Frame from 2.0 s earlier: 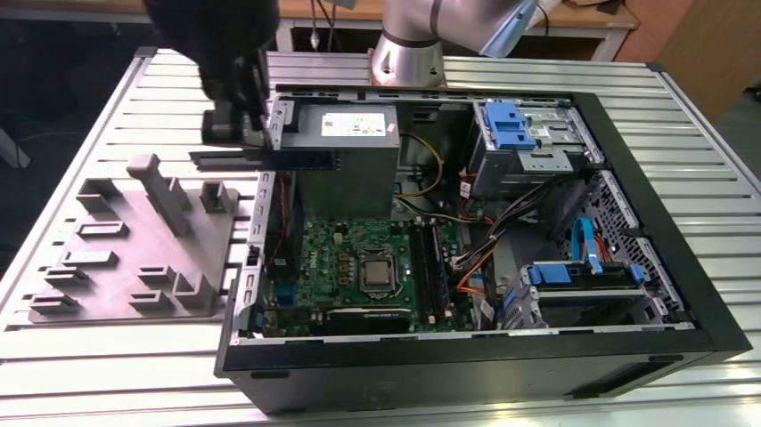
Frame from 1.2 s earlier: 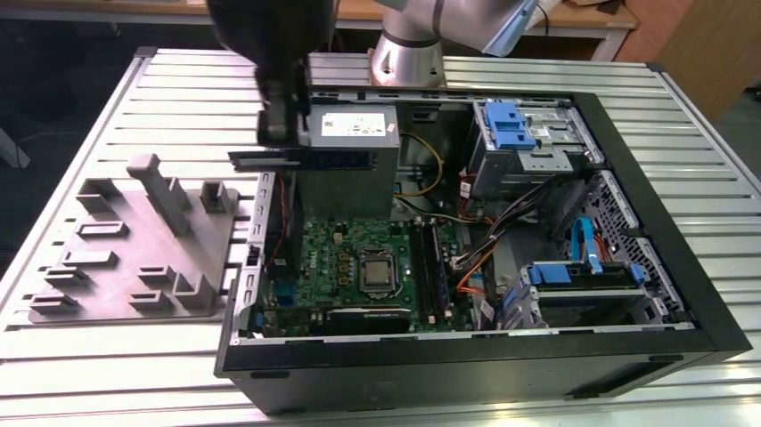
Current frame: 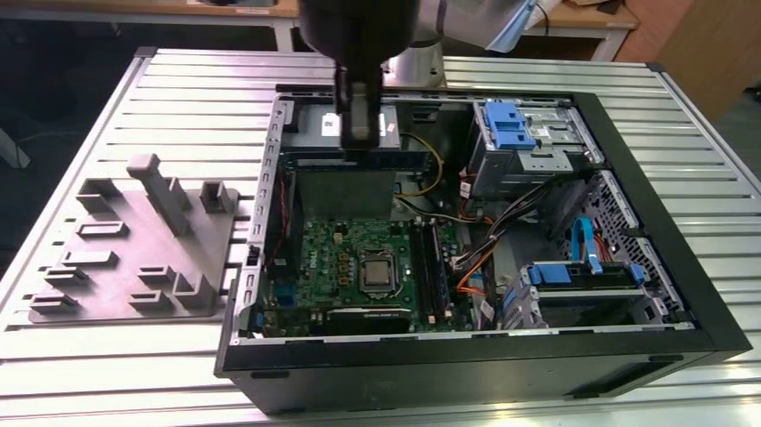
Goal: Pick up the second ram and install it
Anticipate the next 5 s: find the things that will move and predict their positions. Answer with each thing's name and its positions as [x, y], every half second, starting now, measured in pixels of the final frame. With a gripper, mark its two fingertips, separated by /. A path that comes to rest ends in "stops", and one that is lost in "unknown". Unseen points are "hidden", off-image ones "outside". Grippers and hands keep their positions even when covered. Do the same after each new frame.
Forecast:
dark blue RAM stick: [356, 160] [371, 163] [386, 166] [398, 170] [398, 176] [397, 182] [397, 189] [397, 195] [396, 200] [395, 205] [395, 209]
gripper: [358, 165]/[358, 165] [380, 165]/[380, 165] [391, 168]/[391, 168] [397, 174]/[397, 174] [397, 180]/[397, 180] [396, 186]/[396, 186] [396, 192]/[396, 192] [395, 197]/[395, 197] [394, 203]/[394, 203] [394, 208]/[394, 208] [393, 212]/[393, 212]

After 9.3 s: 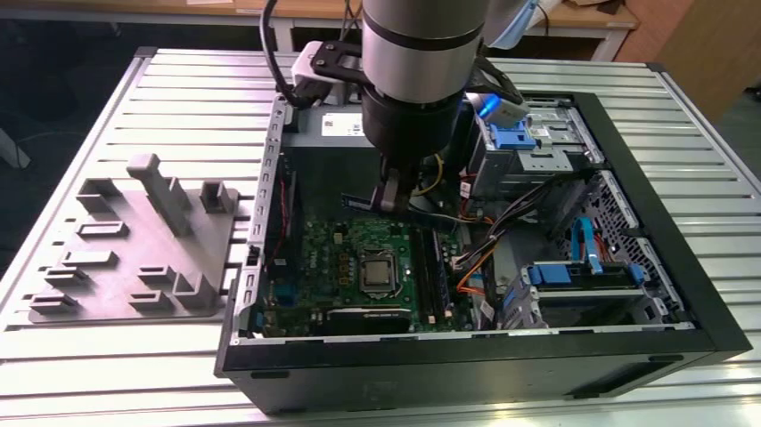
dark blue RAM stick: [398, 213] [399, 214] [400, 215] [401, 215] [402, 216] [404, 218] [405, 219] [406, 220] [407, 221] stops

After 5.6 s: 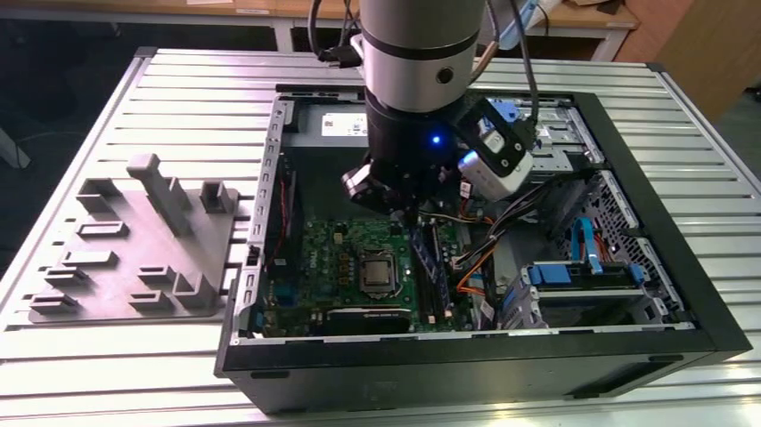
dark blue RAM stick: [410, 228] [410, 228] [410, 229] [411, 230] [411, 231] [411, 232] [411, 235] [418, 239] [423, 244] [426, 249] [428, 252]
gripper: [409, 226]/[409, 226] [409, 227]/[409, 227] [410, 228]/[410, 228] [410, 230]/[410, 230] [410, 231]/[410, 231] [410, 231]/[410, 231] [410, 233]/[410, 233] [417, 235]/[417, 235] [420, 238]/[420, 238] [421, 241]/[421, 241] [427, 244]/[427, 244]

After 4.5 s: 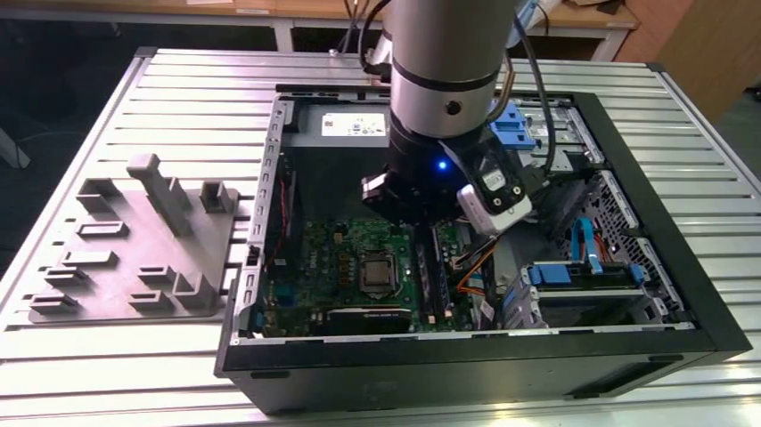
dark blue RAM stick: [426, 249] [428, 252] [430, 254] [432, 257] [434, 260] [433, 263] stops
gripper: [421, 241]/[421, 241] [427, 244]/[427, 244] [432, 246]/[432, 246] [435, 248]/[435, 248] [435, 251]/[435, 251] [434, 255]/[434, 255] [433, 258]/[433, 258] stops

